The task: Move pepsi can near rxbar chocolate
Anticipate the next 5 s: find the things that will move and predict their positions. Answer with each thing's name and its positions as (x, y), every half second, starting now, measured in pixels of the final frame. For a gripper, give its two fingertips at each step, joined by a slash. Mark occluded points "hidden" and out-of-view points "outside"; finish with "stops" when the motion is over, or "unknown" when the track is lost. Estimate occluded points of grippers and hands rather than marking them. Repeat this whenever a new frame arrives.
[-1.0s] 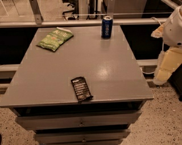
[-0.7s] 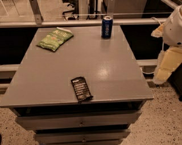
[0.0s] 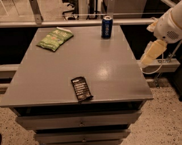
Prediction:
blue pepsi can: (107, 27) (107, 27) (107, 27) (107, 27) (107, 27) (107, 27) (107, 27) (107, 27) (107, 27) (109, 27) (111, 27)
robot gripper with yellow fingers: (142, 65)/(148, 29) (132, 61)/(141, 31) (128, 57)/(140, 29) (123, 52)/(137, 28) (118, 49)/(132, 27) (111, 43)/(126, 23) (104, 36)/(119, 18) (102, 32)/(114, 18) (99, 29)/(109, 19) (104, 27)/(110, 19) (107, 27)/(113, 19)

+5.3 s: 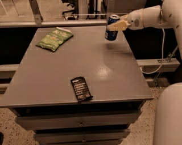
blue pepsi can: (112, 27) (114, 35) (112, 42) (106, 48) (101, 55) (100, 58) (98, 60) (97, 62) (96, 63) stops
robot gripper with yellow fingers: (108, 28)/(115, 18) (112, 35)/(117, 24) (109, 43)/(114, 31) (103, 50)/(108, 38) (97, 57)/(102, 45) (96, 60)/(100, 47) (94, 63)/(98, 48) (93, 65)/(97, 50) (92, 69)/(96, 51) (94, 74)/(98, 49) (101, 73)/(110, 46)

